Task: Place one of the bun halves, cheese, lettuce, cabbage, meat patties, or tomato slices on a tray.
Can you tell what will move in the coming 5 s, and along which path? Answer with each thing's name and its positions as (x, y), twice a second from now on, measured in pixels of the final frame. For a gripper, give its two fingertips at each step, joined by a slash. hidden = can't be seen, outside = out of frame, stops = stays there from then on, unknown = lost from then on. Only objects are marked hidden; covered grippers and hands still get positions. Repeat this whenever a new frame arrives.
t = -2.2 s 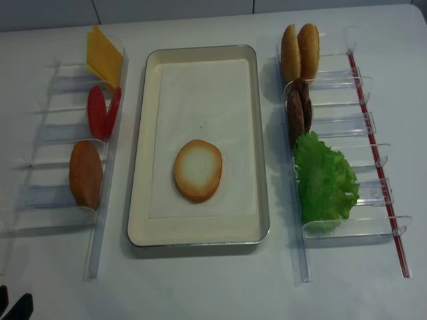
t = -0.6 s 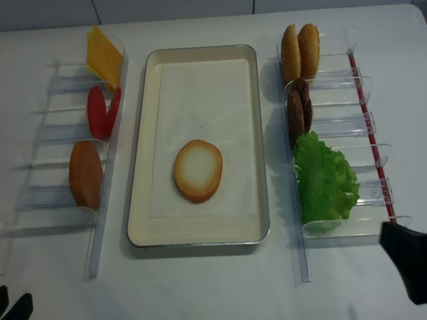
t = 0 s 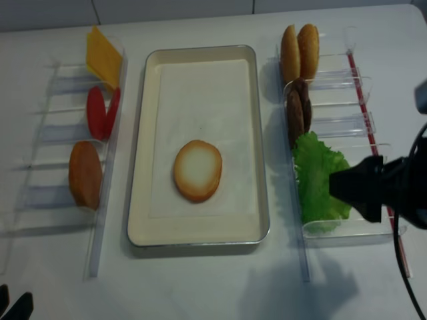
green lettuce leaf: (318, 177) (318, 177) (317, 178) (312, 178) (307, 178) (280, 164) (254, 150) (218, 154) (181, 161) (186, 162) (193, 164)
right gripper: (330, 183)/(342, 191) (312, 179)/(327, 186) (296, 181)/(317, 185) (300, 176)/(317, 180) (306, 175)/(311, 177) (282, 160)/(287, 163) (259, 146)/(264, 148) (221, 150)/(226, 152) (181, 157)/(186, 159) (188, 159)/(193, 160) (201, 160)/(205, 160)

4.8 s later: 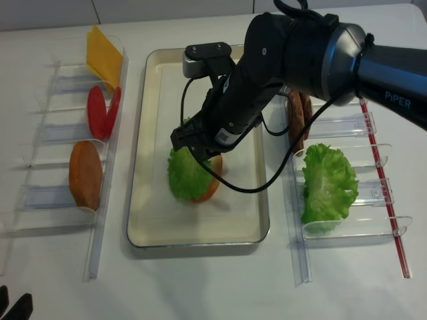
right gripper: (199, 157)/(204, 157) (204, 165)/(208, 164) (204, 165)/(214, 164) (206, 159)/(219, 157) (216, 154)/(228, 149) (227, 141)/(239, 133) (259, 126)/(274, 121) (360, 169)/(376, 179) outside outside outside

